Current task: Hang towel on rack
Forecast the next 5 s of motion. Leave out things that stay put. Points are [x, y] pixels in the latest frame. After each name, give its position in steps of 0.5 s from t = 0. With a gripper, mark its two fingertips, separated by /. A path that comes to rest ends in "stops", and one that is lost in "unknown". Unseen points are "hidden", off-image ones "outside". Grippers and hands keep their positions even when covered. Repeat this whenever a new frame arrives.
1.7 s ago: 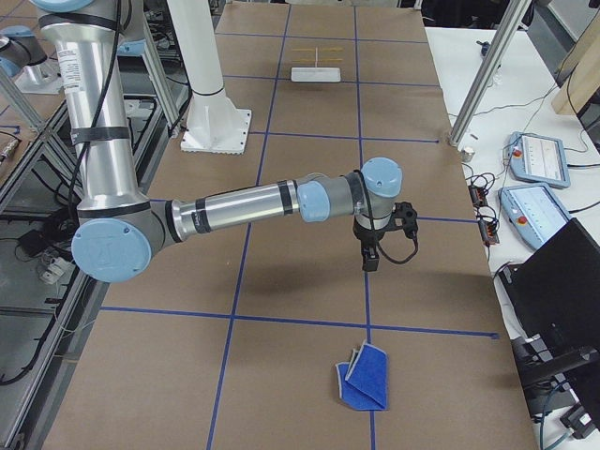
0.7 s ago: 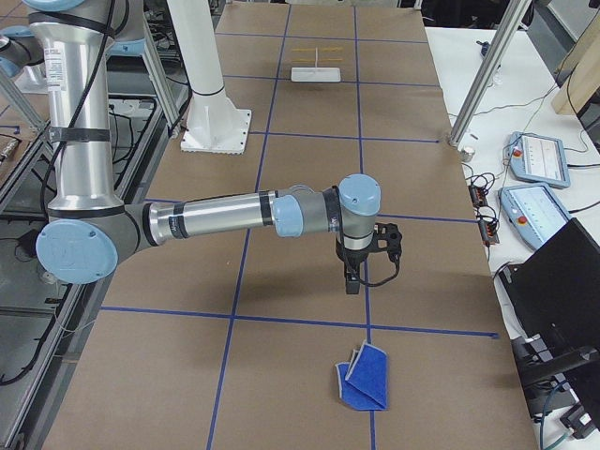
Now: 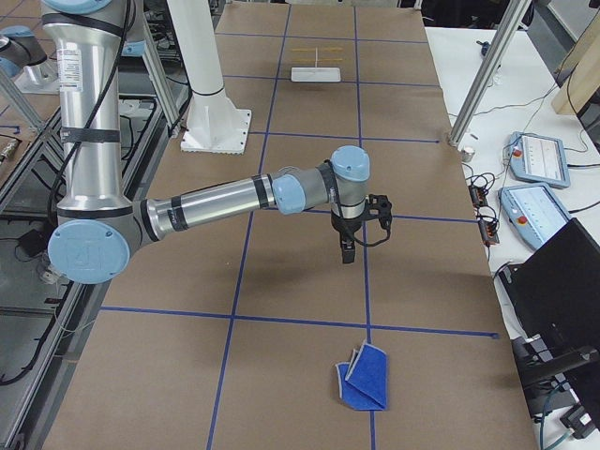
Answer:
blue towel: [364, 379] [364, 379] [364, 379] [364, 379] [364, 380] [365, 382] [370, 365] [380, 324] [372, 249] [368, 210] [364, 177]
robot's left gripper: outside/[336, 1] outside/[336, 2] outside/[337, 3] outside/[337, 3] outside/[337, 3] outside/[337, 4] outside/[337, 6] [337, 5]/[337, 14] [337, 19]/[338, 26] [343, 26]/[346, 31] [345, 31]/[351, 33]
robot's right gripper: [342, 237]/[346, 263] [331, 273]/[347, 296] [340, 311]/[361, 328] [345, 358]/[368, 375] [348, 373]/[367, 386] [358, 379]/[359, 380] [382, 363]/[383, 364] [391, 303]/[392, 304] [376, 229]/[377, 229] [362, 173]/[362, 174] [354, 138]/[354, 138]

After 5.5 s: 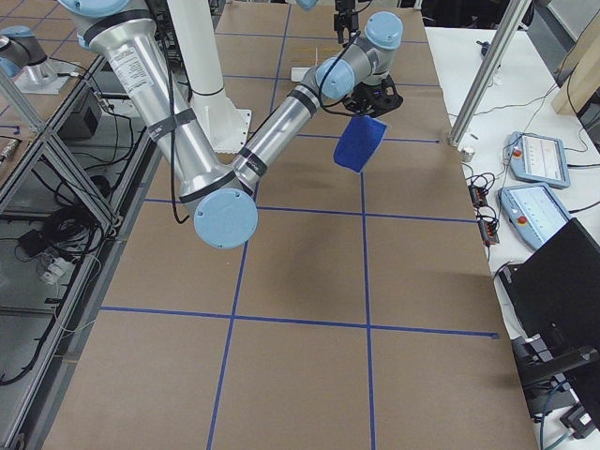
blue towel: [359, 143] [363, 127] [367, 110] [369, 88] [369, 83] [369, 79] [369, 76] [370, 73] stops
robot's left gripper: [339, 44]/[349, 44] [332, 60]/[346, 58] [330, 71]/[350, 66] [337, 79]/[358, 72] [343, 79]/[365, 70] [350, 80]/[372, 69] [349, 82]/[371, 71] [344, 85]/[367, 75] [342, 85]/[364, 75] [344, 85]/[362, 77] [354, 82]/[355, 81]
robot's right gripper: [359, 114]/[359, 114] [368, 100]/[368, 100] [371, 79]/[371, 79] [374, 59]/[373, 59] [376, 52]/[375, 52] [376, 49]/[376, 49] [377, 46]/[376, 46] [377, 43]/[376, 43] stops

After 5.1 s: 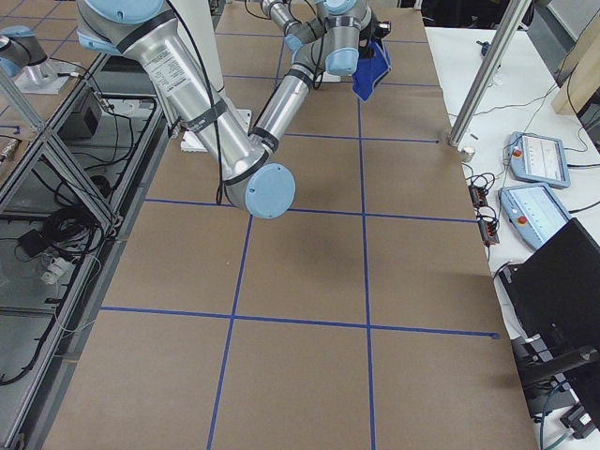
blue towel: [370, 68] [354, 84] [348, 91] [349, 92] hidden hidden hidden hidden hidden [318, 58] [318, 58]
robot's left gripper: [354, 82]/[355, 81] [355, 81]/[356, 81] [357, 74]/[358, 74] [362, 69]/[362, 69] [352, 67]/[352, 67] [340, 51]/[340, 51] [329, 51]/[329, 51] [325, 42]/[325, 42] [325, 32]/[325, 32] stops
robot's right gripper: [376, 40]/[375, 40] [385, 43]/[364, 47] [387, 52]/[360, 59] [381, 56]/[356, 71] [372, 67]/[352, 88] [372, 70]/[352, 91] [373, 70]/[354, 91] [376, 71]/[357, 92] stops

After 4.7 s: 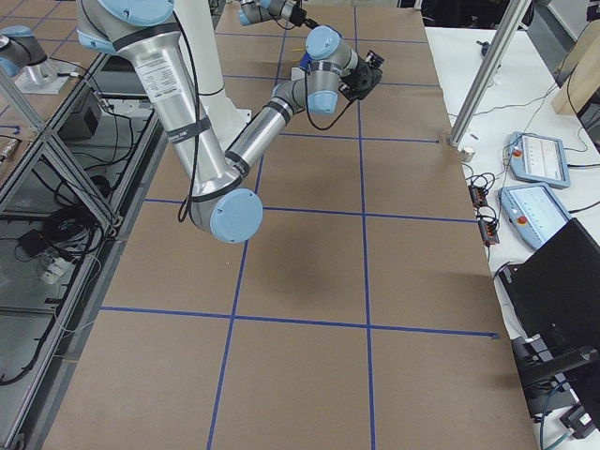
robot's left gripper: [325, 33]/[325, 33] [324, 34]/[324, 34] [325, 34]/[324, 34] [323, 32]/[322, 33] [336, 31]/[336, 33] [366, 18]/[369, 24] outside/[376, 11] outside/[366, 9] outside/[357, 3] outside outside
robot's right gripper: [379, 73]/[360, 95] [379, 73]/[360, 94] [379, 72]/[360, 94] [379, 73]/[360, 95] [381, 92]/[364, 116] [396, 128]/[384, 154] [406, 173]/[401, 201] [397, 223]/[403, 250] [364, 269]/[376, 298] [353, 273]/[365, 303] [359, 266]/[370, 296]

